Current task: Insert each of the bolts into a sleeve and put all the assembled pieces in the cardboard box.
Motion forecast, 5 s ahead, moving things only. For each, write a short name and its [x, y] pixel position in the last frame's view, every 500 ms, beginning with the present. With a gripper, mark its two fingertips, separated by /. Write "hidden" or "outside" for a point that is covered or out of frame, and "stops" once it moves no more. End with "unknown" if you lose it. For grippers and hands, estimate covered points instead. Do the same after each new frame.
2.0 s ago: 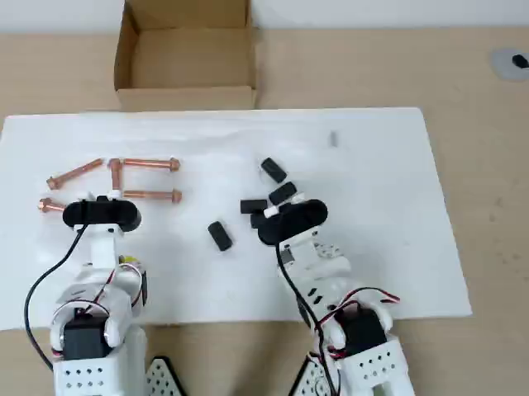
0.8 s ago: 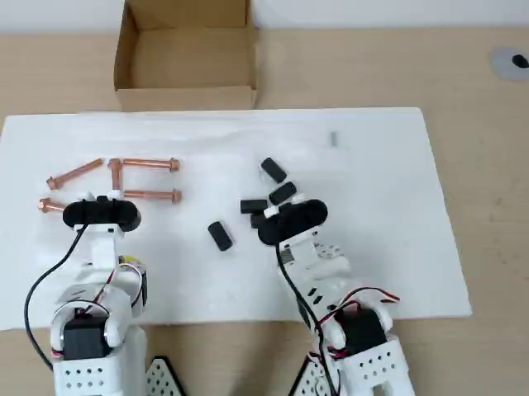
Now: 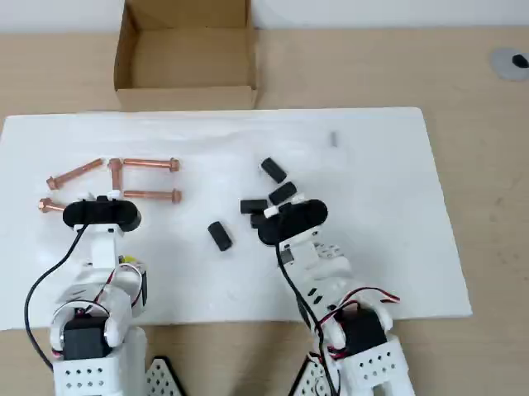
left gripper: [103, 246]/[116, 246] [103, 246]/[116, 246] [104, 244]/[117, 244] [105, 243]/[118, 243] [84, 229]/[100, 225] [31, 194]/[51, 181] [25, 205]/[49, 187] [37, 221]/[61, 201] [41, 220]/[63, 200] [48, 211]/[62, 198] [52, 206]/[62, 197]
right gripper: [286, 243]/[296, 238] [286, 243]/[296, 238] [286, 243]/[296, 238] [286, 243]/[296, 238] [285, 221]/[295, 217] [281, 168]/[293, 163] [257, 163]/[272, 153] [241, 176]/[260, 162] [241, 177]/[261, 163] [243, 181]/[265, 164] [240, 191]/[263, 172]

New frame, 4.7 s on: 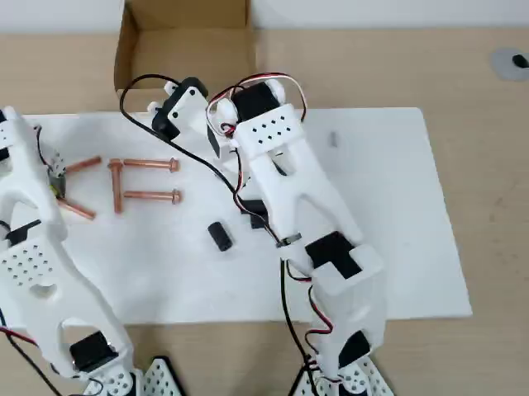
copper bolt: [68, 205] [68, 212] [68, 219] [42, 229] [7, 233] [7, 236] [7, 236] [7, 236] [8, 236] [10, 235] [12, 229]
black sleeve: [264, 220] [264, 220] [264, 220] [264, 220] hidden hidden hidden hidden hidden hidden [269, 236]
left gripper: [51, 207]/[61, 197] [53, 206]/[63, 197] [54, 204]/[65, 196] [32, 218]/[46, 208] [1, 233]/[16, 222] [1, 236]/[15, 224] [1, 236]/[15, 224] [1, 236]/[15, 224] [2, 237]/[16, 224] [3, 236]/[15, 223] [1, 225]/[4, 215]
right gripper: [243, 183]/[266, 164] [237, 197]/[261, 177] [231, 211]/[255, 190] [226, 220]/[250, 198] [223, 230]/[247, 207] [220, 238]/[245, 215] [223, 225]/[247, 202] [224, 225]/[249, 202] [225, 230]/[244, 212] [226, 227]/[240, 215] [231, 209]/[244, 197]

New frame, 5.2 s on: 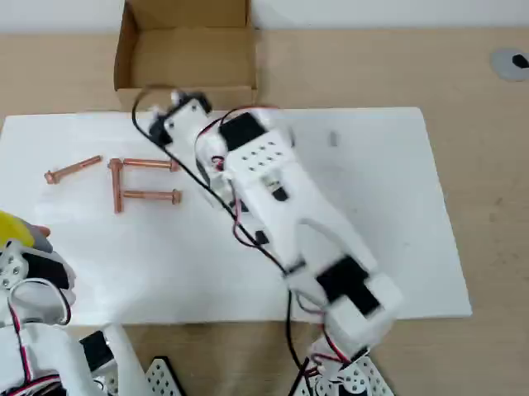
copper bolt: [12, 226] [4, 210] [83, 181] [121, 200] [147, 215] [155, 220] [161, 219] [167, 219] [170, 219] [182, 222] [188, 232]
black sleeve: hidden hidden [239, 225] [206, 239] [189, 244] [194, 238] [194, 238] [194, 238] [194, 238] [197, 238] [198, 241]
left gripper: [0, 221]/[0, 211] [0, 211]/[0, 203] [55, 176]/[77, 163] [95, 193]/[120, 184] [123, 206]/[150, 200] [128, 210]/[157, 205] [134, 208]/[162, 203] [140, 206]/[168, 201] [145, 205]/[172, 202] [162, 207]/[186, 207] [170, 217]/[193, 220]
right gripper: [232, 202]/[246, 190] [231, 181]/[248, 167] [226, 229]/[244, 210] [194, 244]/[208, 224] [177, 250]/[189, 229] [181, 244]/[194, 223] [181, 244]/[194, 223] [181, 244]/[194, 223] [181, 244]/[194, 223] [185, 244]/[197, 222] [187, 246]/[199, 223]

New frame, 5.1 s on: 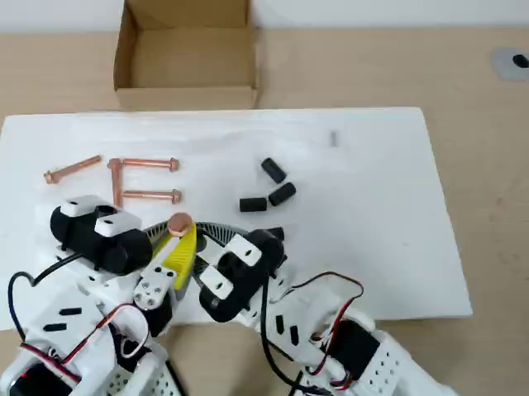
copper bolt: [189, 234] [201, 221] [212, 191] hidden hidden hidden hidden hidden [238, 68] stops
black sleeve: [198, 242] [207, 227] [214, 195] hidden hidden hidden hidden hidden hidden hidden hidden
left gripper: [171, 219]/[194, 223] [144, 218]/[178, 221] [117, 208]/[158, 207] [96, 189]/[133, 180] [106, 197]/[140, 188] [106, 199]/[140, 189] [98, 196]/[131, 186] [56, 177]/[85, 162] [41, 176]/[59, 149] [42, 179]/[54, 149] [43, 177]/[52, 152]
right gripper: [188, 247]/[199, 224] [193, 229]/[208, 208] [199, 195]/[218, 176] [213, 87]/[228, 80] [217, 51]/[231, 45] [222, 65]/[240, 57] [227, 75]/[248, 66] [234, 73]/[256, 64] [242, 78]/[265, 68] [246, 81]/[269, 72] [246, 81]/[269, 72]

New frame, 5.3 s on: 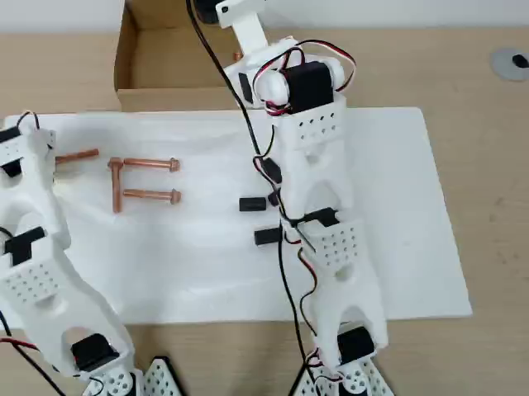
copper bolt: [69, 158] [75, 162] [45, 123] [65, 160] [84, 196] [92, 203] [96, 201] [99, 200] [100, 200] [99, 194] [91, 198]
left gripper: [43, 177]/[51, 153] [50, 169]/[58, 177] [15, 129]/[23, 115] [40, 155]/[52, 143] [66, 180]/[80, 172] [74, 188]/[89, 179] [77, 190]/[92, 181] [81, 192]/[94, 183] [87, 193]/[96, 185] [85, 183]/[97, 176] [73, 183]/[90, 176]
right gripper: [246, 81]/[269, 72] [257, 78]/[280, 69] [257, 78]/[280, 69] [258, 78]/[281, 69] [259, 78]/[282, 69] [259, 78]/[282, 69] [259, 78]/[282, 69] [258, 79]/[281, 70] [255, 81]/[279, 72] [263, 165]/[283, 145] [267, 216]/[278, 191]

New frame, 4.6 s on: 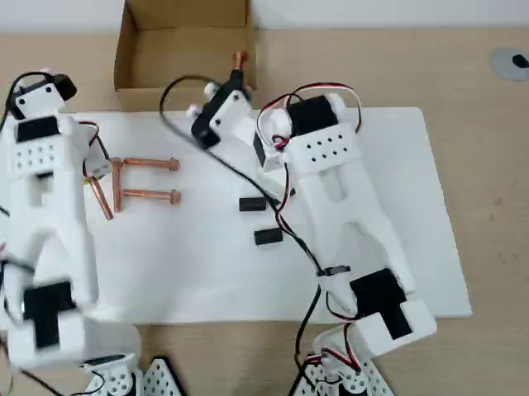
copper bolt: [98, 192] [89, 199] [31, 214] [6, 221] [4, 222] [4, 222] [4, 222] [41, 201] [95, 170] [132, 183] [132, 190]
black sleeve: [268, 236] [268, 236] hidden hidden hidden hidden hidden hidden hidden hidden [197, 215]
left gripper: [85, 181]/[98, 174] [69, 183]/[88, 177] [20, 208]/[32, 198] [0, 219]/[6, 207] [0, 219]/[3, 208] [0, 219]/[3, 208] [0, 219]/[3, 208] [17, 198]/[34, 184] [67, 167]/[88, 154] [105, 177]/[131, 166] [101, 186]/[130, 172]
right gripper: [264, 185]/[284, 163] [268, 224]/[277, 198] [268, 240]/[273, 213] [267, 246]/[270, 220] [266, 244]/[268, 224] [267, 222]/[271, 206] [268, 189]/[276, 173] [257, 184]/[270, 167] [227, 229]/[242, 213] [201, 235]/[215, 219] [189, 221]/[203, 205]

